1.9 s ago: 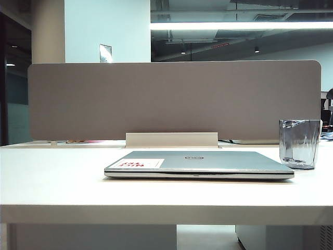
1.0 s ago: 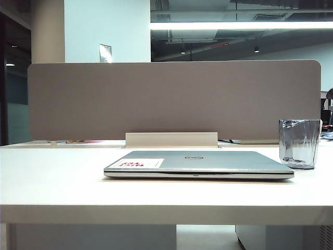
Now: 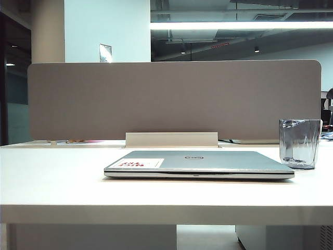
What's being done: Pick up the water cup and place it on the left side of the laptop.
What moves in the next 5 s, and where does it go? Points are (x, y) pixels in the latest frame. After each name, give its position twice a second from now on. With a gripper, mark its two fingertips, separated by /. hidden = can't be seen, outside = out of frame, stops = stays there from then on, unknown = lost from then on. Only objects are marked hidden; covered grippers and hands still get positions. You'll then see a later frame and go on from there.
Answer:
robot's left gripper: outside outside outside outside outside outside outside (4, 40)/(5, 38) (9, 38)/(10, 36) (9, 39)/(10, 37) (8, 42)/(9, 40)
robot's right gripper: outside outside outside (319, 72)/(320, 72) (309, 114)/(316, 114) (295, 130)/(316, 132) (292, 138)/(313, 139) (284, 142)/(303, 142) (279, 140)/(297, 140) (276, 147)/(290, 146) (280, 145)/(285, 144)

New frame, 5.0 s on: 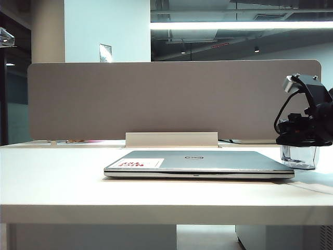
clear plastic cup with handle: (300, 144) (298, 141) (276, 128) (237, 110) (183, 93) (133, 110) (112, 122) (97, 133) (86, 143) (87, 145) (87, 147)
robot's left gripper: (8, 41)/(9, 40) (4, 54)/(5, 52) (1, 59)/(2, 57) outside outside outside outside outside outside stops
robot's right gripper: (280, 145)/(285, 145) (280, 140)/(281, 140) (260, 122)/(261, 122) (203, 104)/(205, 104) (156, 88)/(157, 88) (107, 104)/(109, 104) (84, 111)/(86, 111) (69, 123)/(71, 123) (57, 134)/(59, 134) (58, 138)/(59, 138) (57, 140)/(58, 140)

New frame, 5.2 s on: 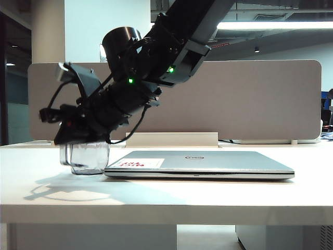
robot's left gripper: outside outside outside outside outside outside outside outside (41, 100)/(43, 99) (52, 125)/(54, 125) (54, 130)/(57, 129)
robot's right gripper: (55, 143)/(61, 143) (51, 147)/(64, 147) (48, 154)/(69, 154) (47, 149)/(69, 149) (59, 164)/(80, 163) (67, 159)/(88, 158) (96, 123)/(96, 123) (133, 53)/(133, 53) (176, 44)/(177, 45) (204, 23)/(204, 23) outside

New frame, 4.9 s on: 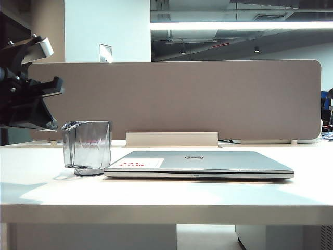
clear plastic cup with handle: (88, 148) (88, 148) (88, 148) (88, 148) (86, 148) (80, 149) (82, 149) (76, 149) stops
robot's left gripper: (54, 128)/(56, 127) (65, 131)/(76, 130) (54, 147)/(80, 145) (56, 153)/(81, 151) (40, 149)/(65, 148) (29, 152)/(53, 150) (42, 154)/(64, 152) (34, 146)/(51, 146) (35, 148)/(53, 148) (28, 148)/(49, 148) (24, 140)/(44, 139)
robot's right gripper: outside (270, 0)/(270, 0) outside outside stops

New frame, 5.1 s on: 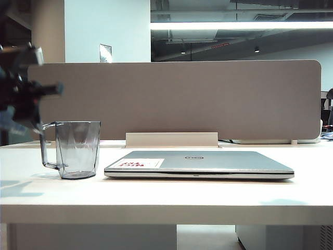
robot's left gripper: (26, 134)/(43, 133) (38, 87)/(40, 86) (48, 91)/(50, 90) (42, 120)/(44, 120) (69, 97)/(71, 96) outside outside outside outside stops
robot's right gripper: outside (307, 5)/(308, 6) (322, 45)/(322, 45) (324, 88)/(324, 88) (325, 89)/(325, 89) (325, 89)/(325, 89) (325, 89)/(325, 89) (325, 89)/(325, 89) (325, 89)/(325, 89) (325, 89)/(325, 89) outside

